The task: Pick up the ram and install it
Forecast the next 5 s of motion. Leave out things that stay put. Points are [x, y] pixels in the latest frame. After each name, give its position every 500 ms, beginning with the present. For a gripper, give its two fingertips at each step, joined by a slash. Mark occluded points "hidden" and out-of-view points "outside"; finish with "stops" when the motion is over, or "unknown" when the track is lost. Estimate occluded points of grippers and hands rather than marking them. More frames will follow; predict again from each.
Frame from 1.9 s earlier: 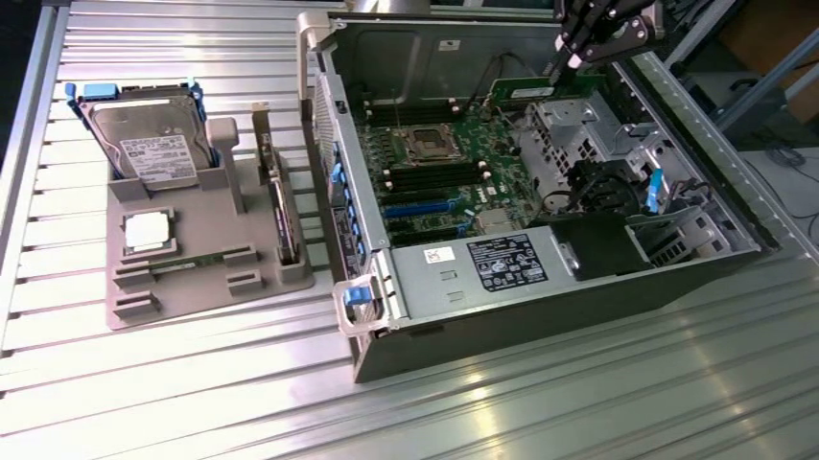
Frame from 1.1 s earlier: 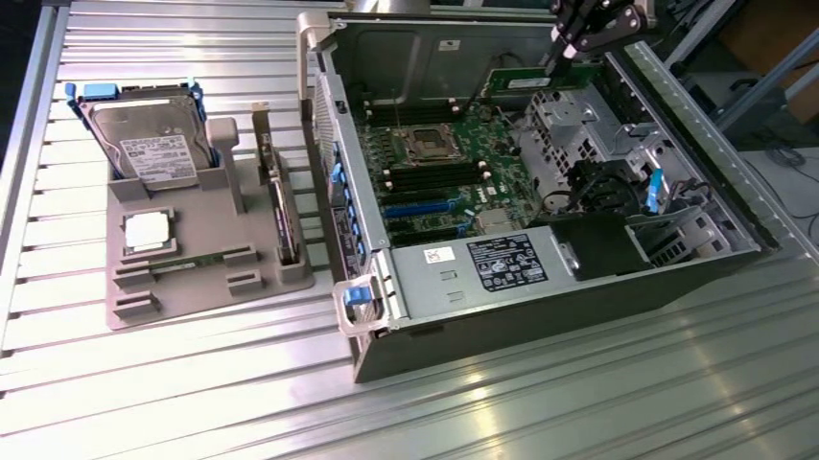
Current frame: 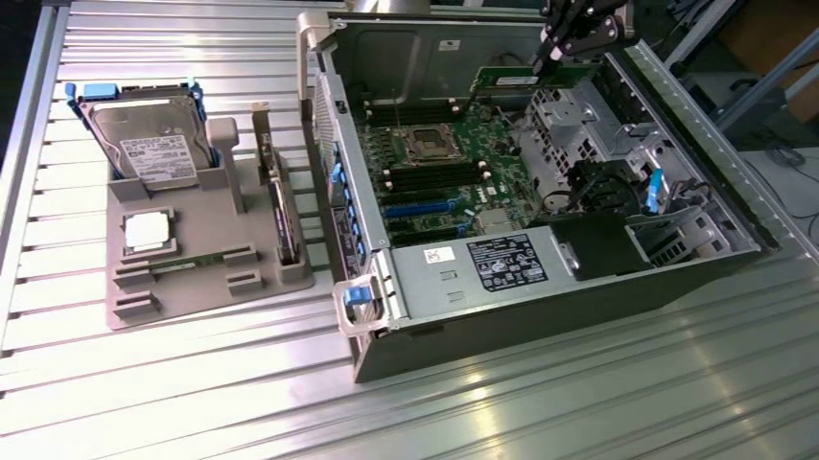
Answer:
green RAM stick: [531, 77] [530, 78] [529, 80] [529, 82] [524, 88] [521, 95] [518, 101] [515, 105] [512, 108] [509, 112] [506, 116]
black robot gripper: [540, 75]/[536, 69] [539, 77]/[535, 71] [538, 79]/[534, 73] [537, 80]/[534, 74] [533, 87]/[529, 81] [529, 93]/[525, 86] [526, 98]/[522, 92] [523, 102]/[519, 96] [519, 106]/[515, 99] [516, 109]/[512, 103] [513, 113]/[509, 107]

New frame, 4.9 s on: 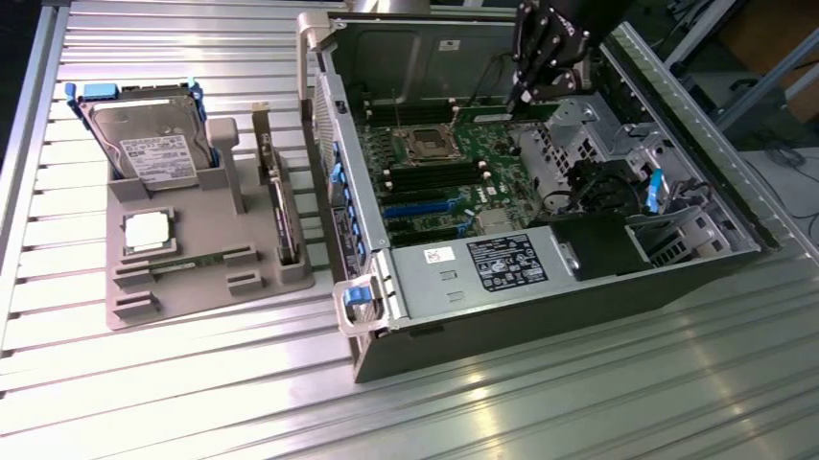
green RAM stick: [507, 115] [504, 120] [500, 125] [497, 130] [494, 134] [491, 139] [488, 143] [482, 148] [476, 153] [470, 157] [463, 159]
black robot gripper: [513, 112]/[509, 106] [510, 117]/[507, 111] [507, 122]/[504, 116] [504, 127]/[501, 121] [501, 132]/[498, 126] [498, 136]/[495, 130] [495, 141]/[492, 135] [489, 146]/[486, 139] [482, 151]/[480, 144] [476, 155]/[473, 148] [469, 156]/[467, 150]

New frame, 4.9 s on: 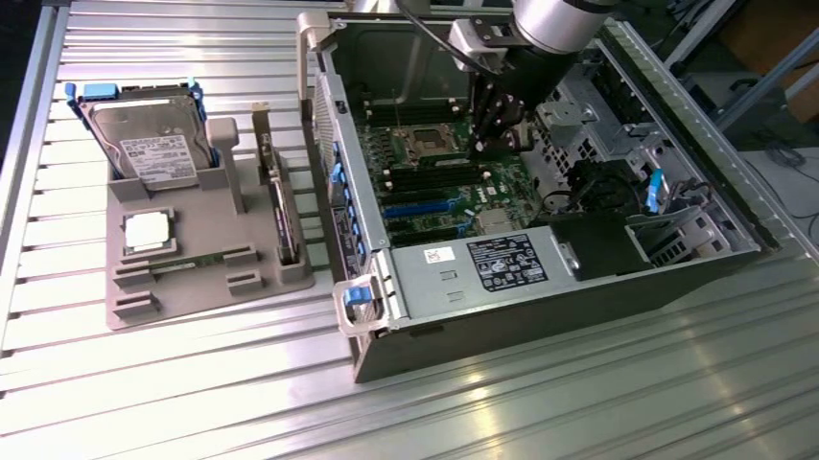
green RAM stick: [465, 158] [458, 161] [452, 164] [447, 166] [445, 168] [443, 170] stops
black robot gripper: [471, 156]/[468, 149] [464, 159]/[461, 152] [457, 161]/[455, 155] [452, 164]/[450, 157] [450, 165]/[449, 159] [449, 167]/[448, 161] stops

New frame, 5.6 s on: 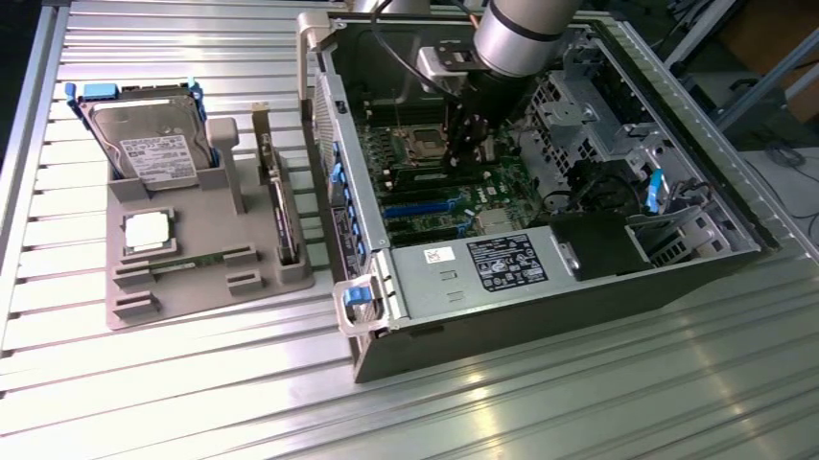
black robot gripper: [445, 171]/[444, 165] [444, 173]/[443, 166] [446, 169]/[445, 160] [450, 160]/[448, 151] [465, 157]/[462, 149] [479, 153]/[477, 147] [492, 149]/[489, 143] [503, 143]/[500, 137] [514, 138]/[511, 132] [526, 132]/[522, 127] [528, 132]/[525, 126]

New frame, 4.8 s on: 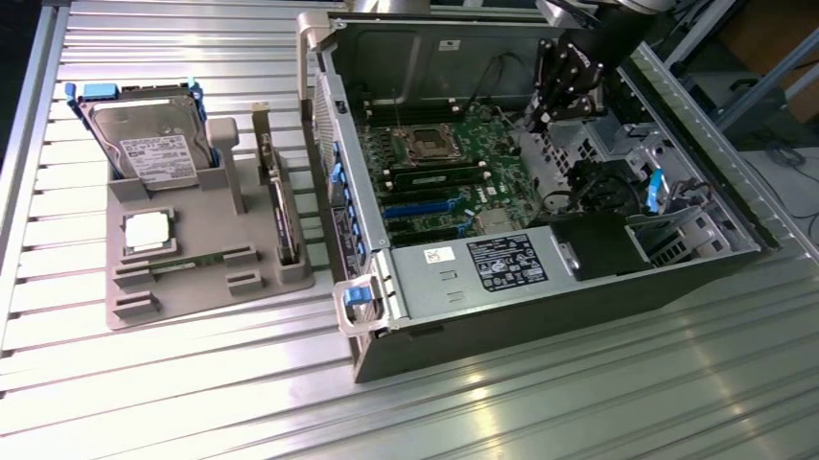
black robot gripper: [532, 129]/[529, 124] [522, 135]/[519, 130] [512, 142]/[509, 136] [504, 147]/[501, 142] [495, 154]/[492, 149] [488, 161]/[486, 156] [484, 167]/[482, 162] [483, 169]/[481, 164] [485, 166]/[483, 161] [483, 163]/[481, 158] [463, 166]/[461, 161]

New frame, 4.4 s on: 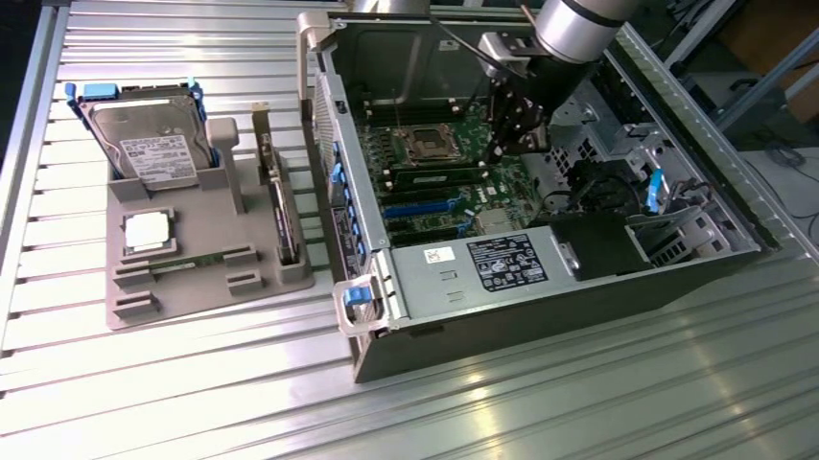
black robot gripper: [488, 162]/[485, 157] [467, 165]/[465, 160] [447, 169]/[445, 164] [426, 172]/[425, 167] [406, 175]/[405, 170] [403, 175]/[402, 170] [411, 172]/[410, 167] [419, 170]/[418, 165] [428, 168]/[426, 162] [442, 165]/[440, 160] [465, 164]/[463, 159]

